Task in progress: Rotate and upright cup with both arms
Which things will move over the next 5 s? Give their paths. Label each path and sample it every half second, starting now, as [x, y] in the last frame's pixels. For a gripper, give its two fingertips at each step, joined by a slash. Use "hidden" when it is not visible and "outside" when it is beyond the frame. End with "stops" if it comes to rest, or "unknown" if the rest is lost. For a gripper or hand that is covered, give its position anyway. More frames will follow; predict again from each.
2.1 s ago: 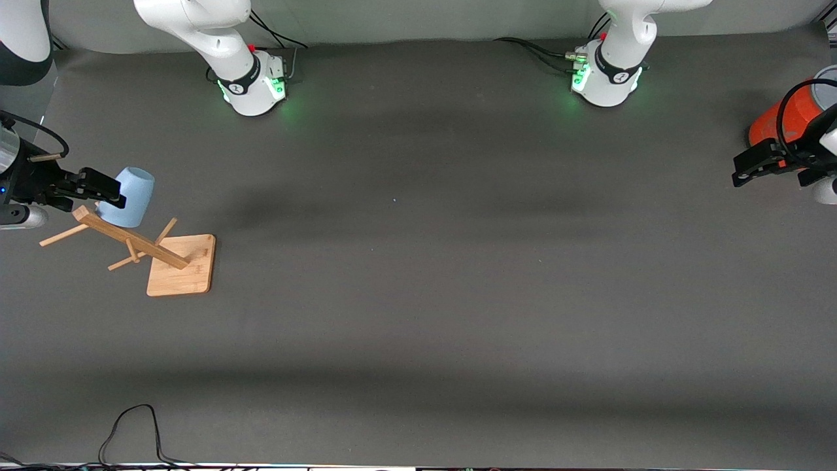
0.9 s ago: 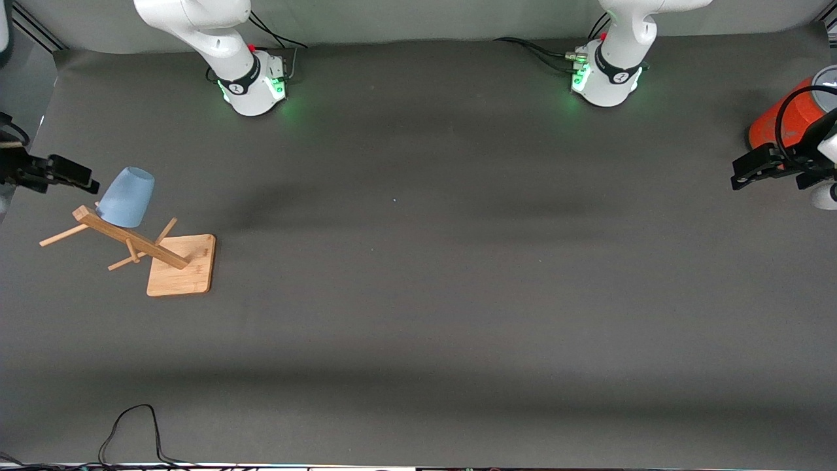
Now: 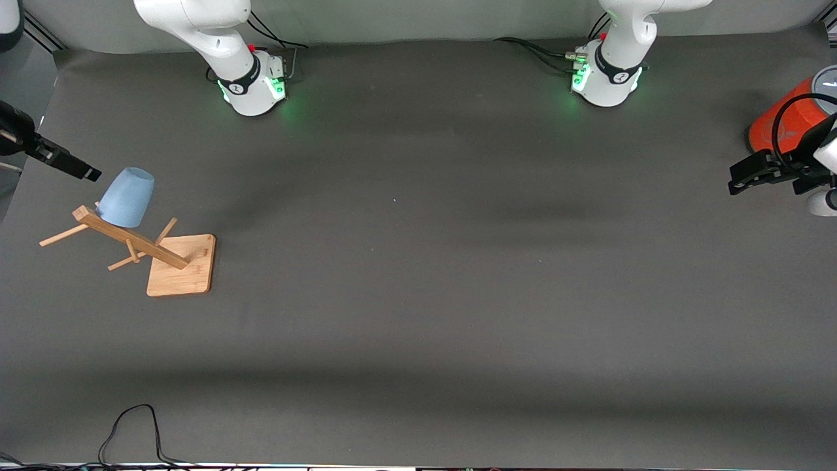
light blue cup: [127, 196] [127, 196] [127, 196] [127, 196] [130, 192] [153, 173] [198, 147] [307, 145] [399, 180] [430, 198] [434, 214]
robot's right gripper: [63, 156]/[97, 177] [97, 177]/[124, 202] [113, 186]/[138, 209] [120, 193]/[141, 213] [121, 192]/[141, 212] [141, 171]/[161, 192] [194, 139]/[211, 166] [305, 136]/[313, 167] [397, 167]/[397, 197] [427, 188]/[424, 215] [433, 206]/[429, 231]

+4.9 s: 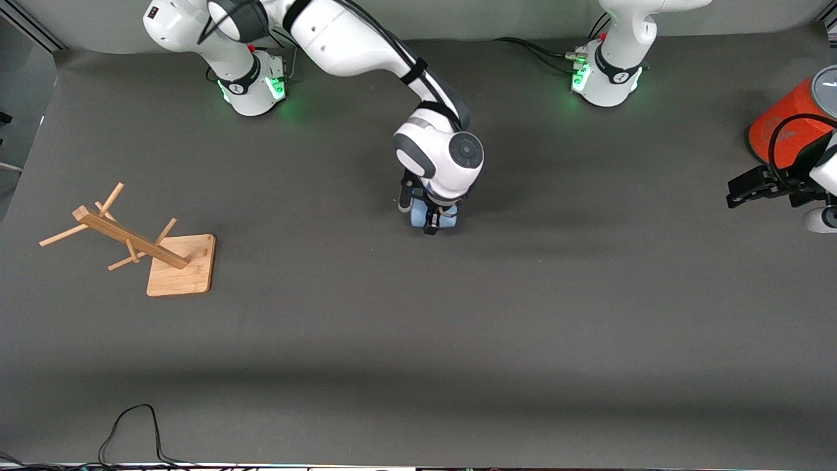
light blue cup: [433, 213] [438, 217] [438, 221] [438, 231] [438, 232] [438, 228] [438, 226] [438, 226] [438, 226] [425, 230] [428, 239]
robot's left gripper: [732, 203]/[790, 202] [732, 203]/[790, 202] [720, 202]/[778, 202] [636, 196]/[693, 198] [576, 225]/[628, 226] [479, 221]/[525, 216] [426, 221]/[463, 211] [407, 216]/[439, 207] [417, 223]/[442, 215] [431, 225]/[437, 222] [439, 233]/[441, 232]
robot's right gripper: [430, 204]/[427, 229] [433, 206]/[429, 231] [434, 207]/[430, 237] [417, 180]/[416, 215] [332, 155]/[343, 198] [202, 156]/[228, 198] [107, 160]/[144, 188] [76, 192]/[120, 203] [79, 214]/[126, 217] stops

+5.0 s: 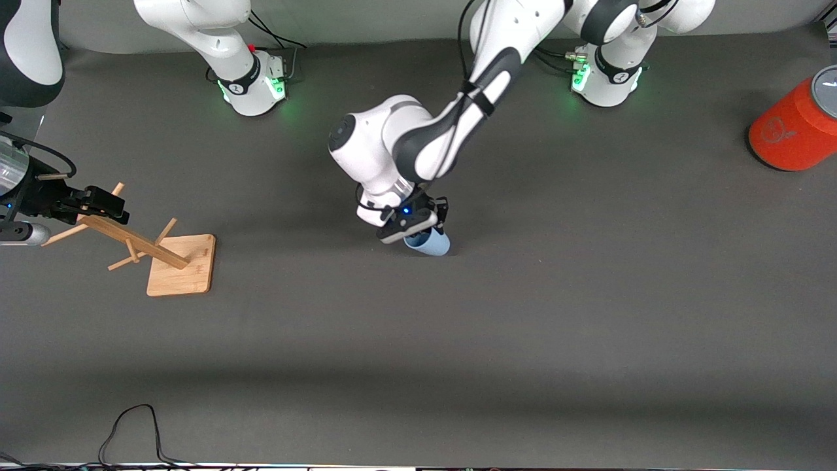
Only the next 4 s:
light blue cup: [428, 239] hidden [432, 228] [431, 224] stops
robot's left gripper: [437, 233]/[440, 232] [452, 243]/[455, 242] [444, 226]/[447, 225] [441, 218]/[444, 217] [437, 220]/[452, 215] [436, 217]/[472, 209] [533, 225]/[578, 222] [680, 218]/[731, 215] [710, 202]/[767, 201]

